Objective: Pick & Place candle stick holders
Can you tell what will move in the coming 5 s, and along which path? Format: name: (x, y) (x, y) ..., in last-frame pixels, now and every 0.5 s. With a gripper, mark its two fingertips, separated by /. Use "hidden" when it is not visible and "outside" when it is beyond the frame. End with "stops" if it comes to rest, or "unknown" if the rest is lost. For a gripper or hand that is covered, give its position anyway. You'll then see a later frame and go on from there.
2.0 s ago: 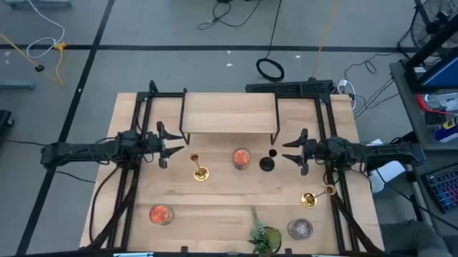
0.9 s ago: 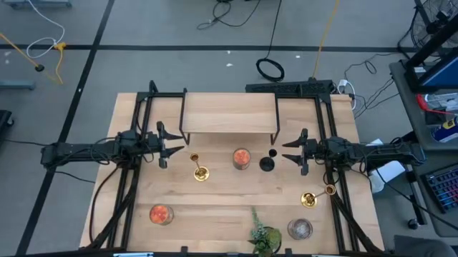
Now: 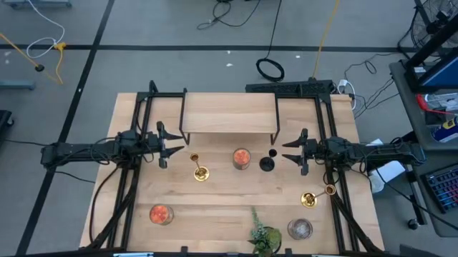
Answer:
robot's left gripper: (184, 138)/(184, 147) (184, 138)/(184, 147) (184, 138)/(184, 147) (184, 138)/(184, 147) (184, 138)/(184, 147) (184, 138)/(184, 147) (184, 138)/(184, 147) (184, 138)/(184, 147) (184, 138)/(184, 147) (185, 150)/(183, 158) (193, 156)/(191, 164)

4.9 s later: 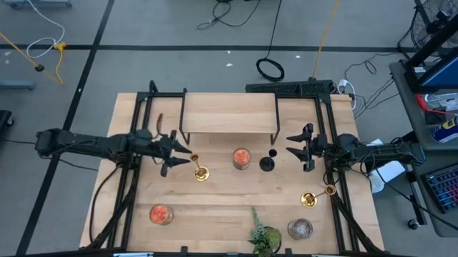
gold candlestick holder: (200, 168) (200, 168) (200, 168) (203, 171) (200, 136) (192, 91) (194, 78) stops
robot's left gripper: (192, 154)/(190, 162) (199, 163)/(196, 171) (201, 166)/(200, 168) (205, 166)/(205, 167) (202, 128)/(202, 129) (194, 80)/(194, 81) (196, 69)/(196, 70) (196, 73)/(197, 74) (196, 76)/(197, 78) (190, 74)/(193, 80) (180, 88)/(182, 94)

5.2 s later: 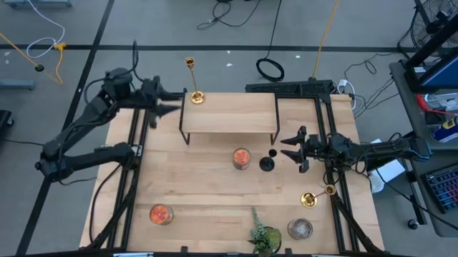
black candlestick holder: (268, 161) (268, 161) (268, 161) (268, 161) (268, 161) (263, 164) (246, 150) (230, 114) (227, 92) stops
robot's left gripper: (182, 101)/(181, 108) (192, 142)/(188, 149) (194, 143)/(191, 150) stops
robot's right gripper: (280, 151)/(281, 143) (275, 158)/(275, 150) (271, 158)/(271, 150) (266, 160)/(266, 152) (265, 160)/(265, 155) (261, 157)/(261, 156) (239, 156)/(239, 155) (225, 103)/(225, 102) (223, 84)/(224, 84) stops

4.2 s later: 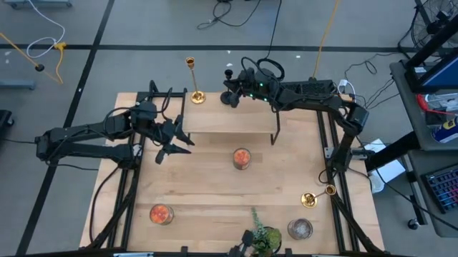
robot's left gripper: (194, 145)/(191, 153) (194, 145)/(191, 153) (194, 145)/(191, 152) (194, 145)/(191, 152) (194, 145)/(191, 152) (196, 140)/(194, 147) (196, 140)/(194, 147) (197, 136)/(195, 144) stops
robot's right gripper: (224, 81)/(225, 81) (224, 83)/(224, 82) (222, 89)/(225, 85) (224, 93)/(228, 85) (252, 108)/(257, 100) (292, 154)/(294, 145) (312, 179)/(313, 170) (320, 181)/(320, 173) (327, 178)/(324, 169) (333, 188)/(326, 180) (329, 202)/(321, 195)

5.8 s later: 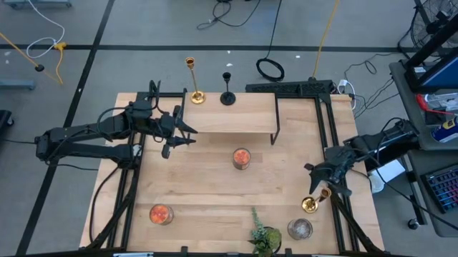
gold candlestick holder: (316, 201) (315, 200) (315, 200) (312, 198) (311, 193) (308, 190) (308, 188) (303, 184) (292, 179) (281, 164) (269, 126)
robot's right gripper: (320, 201)/(311, 194) (316, 203)/(307, 196) (319, 204)/(310, 197) (316, 202)/(309, 197) (306, 194)/(300, 186) (300, 189)/(296, 181) (299, 186)/(298, 185) (293, 180)/(293, 179) (281, 174)/(281, 174) (275, 158)/(275, 158) (257, 109)/(257, 109)

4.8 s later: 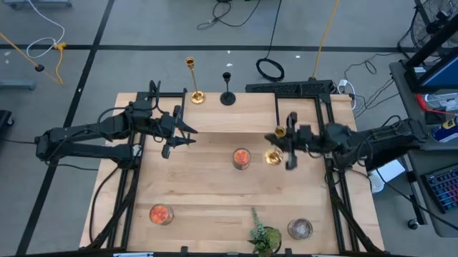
gold candlestick holder: (276, 146) (258, 96) (258, 84) (260, 83) stops
robot's left gripper: (198, 133)/(196, 141) (198, 133)/(196, 141) (198, 133)/(196, 141) (198, 133)/(196, 141) (198, 133)/(196, 141) (198, 133)/(196, 141) (198, 133)/(196, 141) (198, 134)/(196, 141) (197, 136)/(195, 143) (195, 146)/(194, 153) (184, 172)/(182, 179)
robot's right gripper: (265, 133)/(265, 133) (250, 79)/(250, 79) (252, 66)/(252, 66) (255, 68)/(255, 68) (256, 68)/(256, 68) (253, 70)/(254, 68) (251, 74)/(256, 69) (256, 77)/(263, 71) (263, 97)/(269, 90) (256, 146)/(258, 139) (255, 177)/(253, 168)

